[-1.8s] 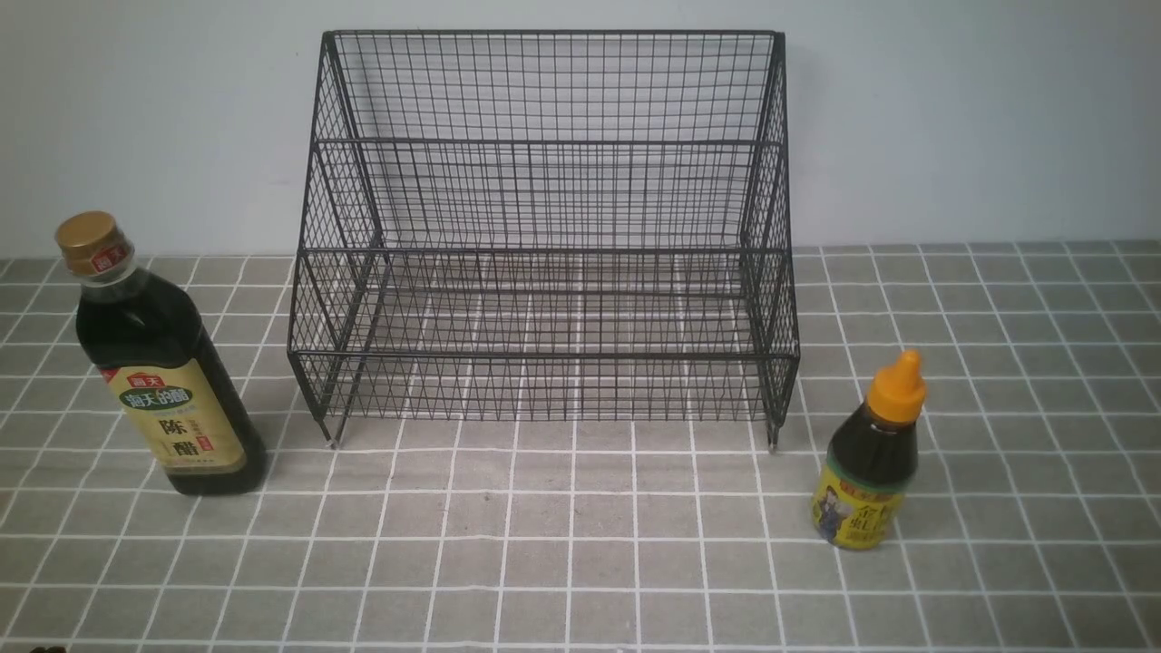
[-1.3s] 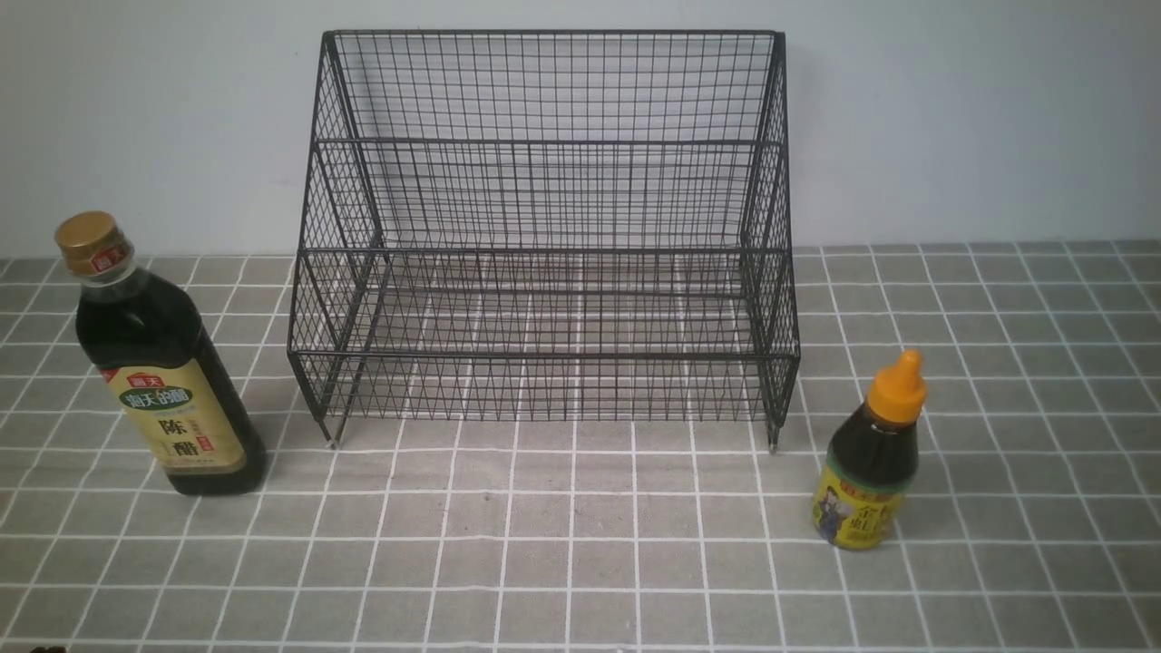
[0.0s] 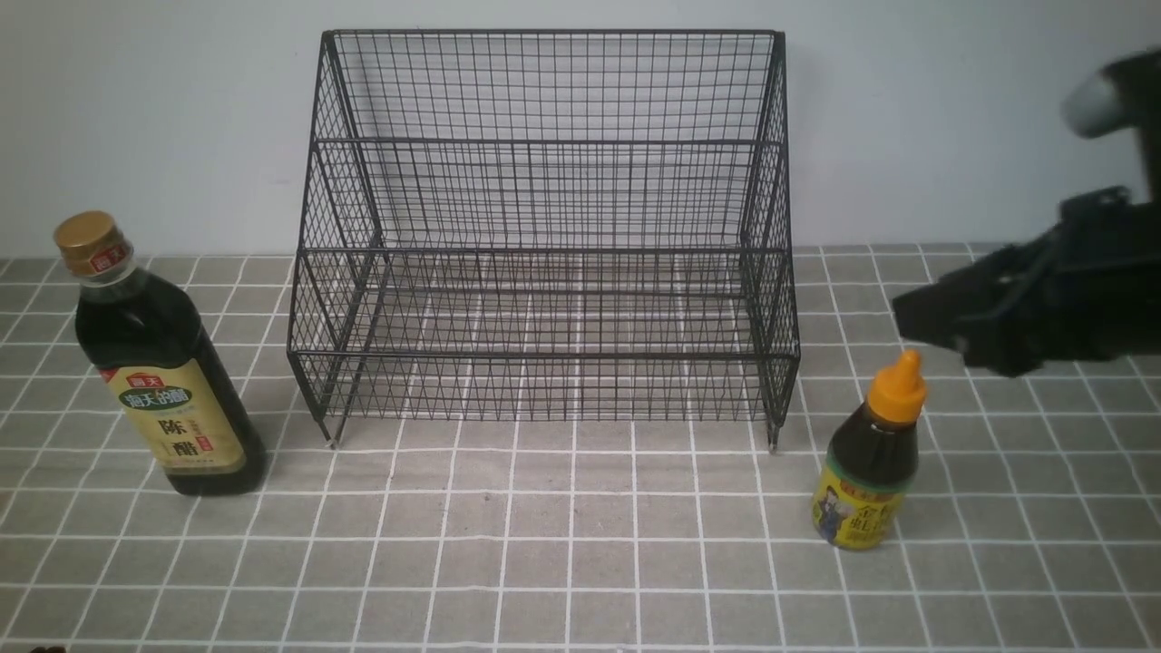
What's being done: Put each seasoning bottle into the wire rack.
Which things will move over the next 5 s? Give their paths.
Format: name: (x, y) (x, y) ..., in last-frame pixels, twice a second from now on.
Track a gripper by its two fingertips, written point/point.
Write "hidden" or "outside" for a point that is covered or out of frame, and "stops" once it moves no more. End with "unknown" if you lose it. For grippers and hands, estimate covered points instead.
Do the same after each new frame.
small sauce bottle with orange cap: (869, 459) (869, 459) (867, 441) (761, 352) (678, 286) (688, 312) stops
robot's right gripper: (908, 315)/(946, 300) (868, 376)/(937, 356) (868, 394)/(906, 382) (787, 115)/(827, 100) (675, 255)/(708, 238) (681, 242)/(736, 210) outside outside outside outside outside

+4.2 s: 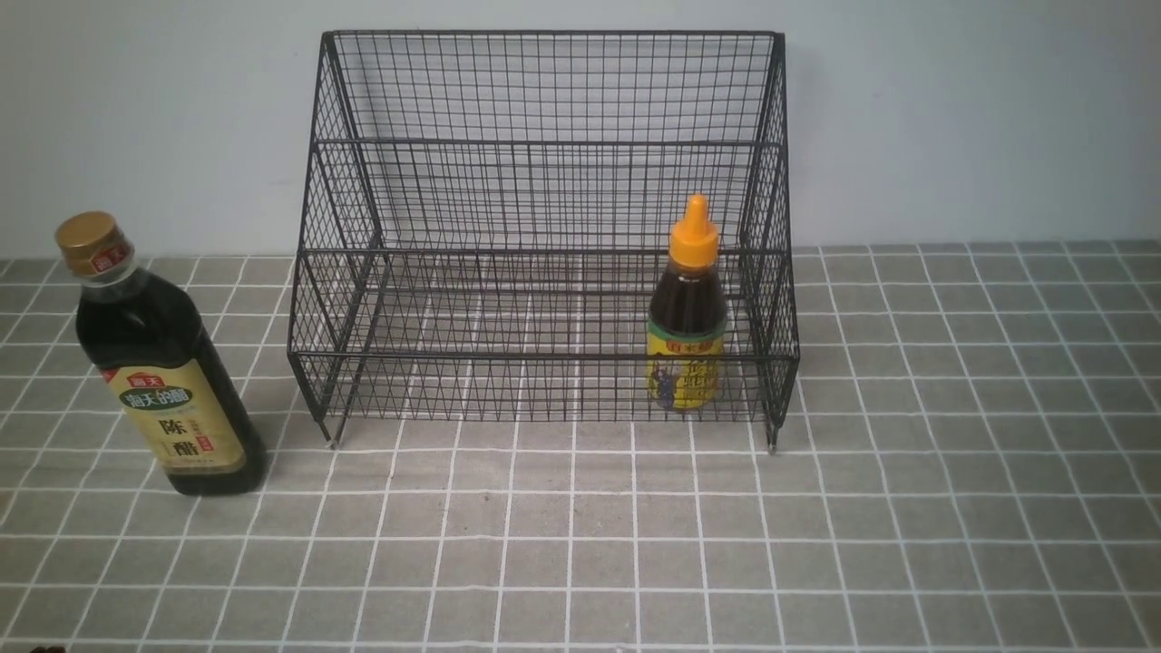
tall dark vinegar bottle: (165, 365) (165, 365) (165, 365) (165, 365) (165, 365) (165, 365) (165, 365) (165, 365) (163, 349) (160, 328) (136, 99)
robot's left gripper: outside outside outside outside outside (6, 592)/(6, 592) outside outside/(76, 161) (60, 227)/(151, 217) (98, 189)/(157, 190) outside

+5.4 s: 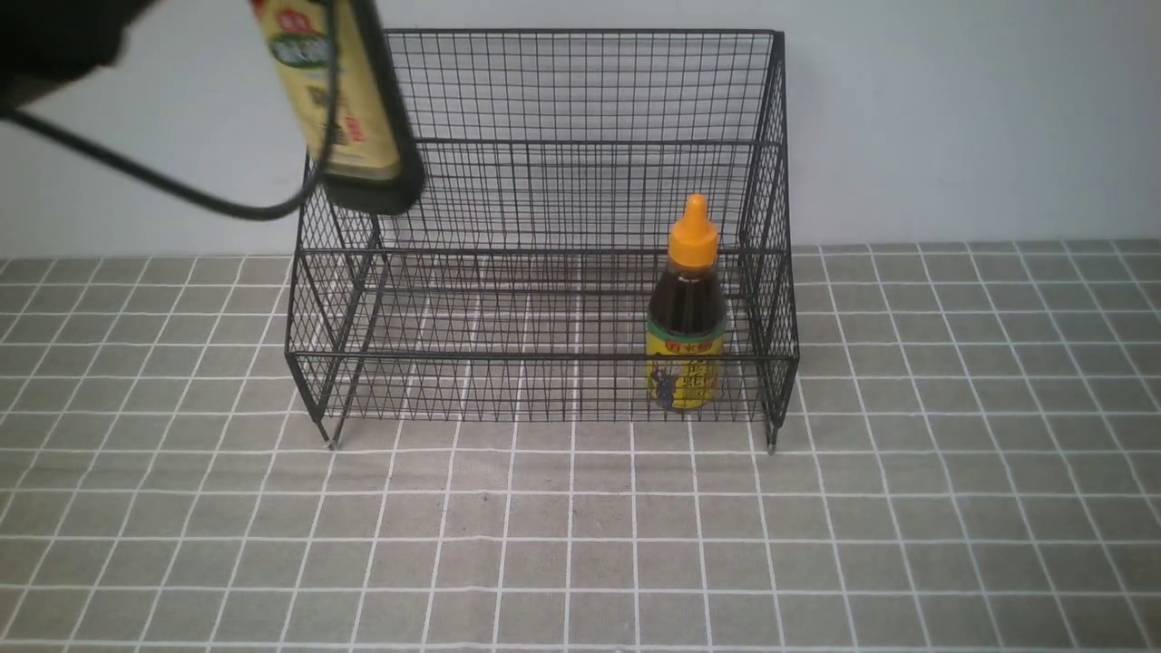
tall dark vinegar bottle: (332, 60) (395, 180) (414, 203) (423, 205) stops
robot's left gripper: outside (363, 17)/(409, 19) (373, 58)/(439, 62) outside (412, 156)/(413, 156) (442, 210)/(443, 210) (443, 216)/(443, 216) (279, 207)/(279, 207) (27, 445)/(27, 446) outside outside

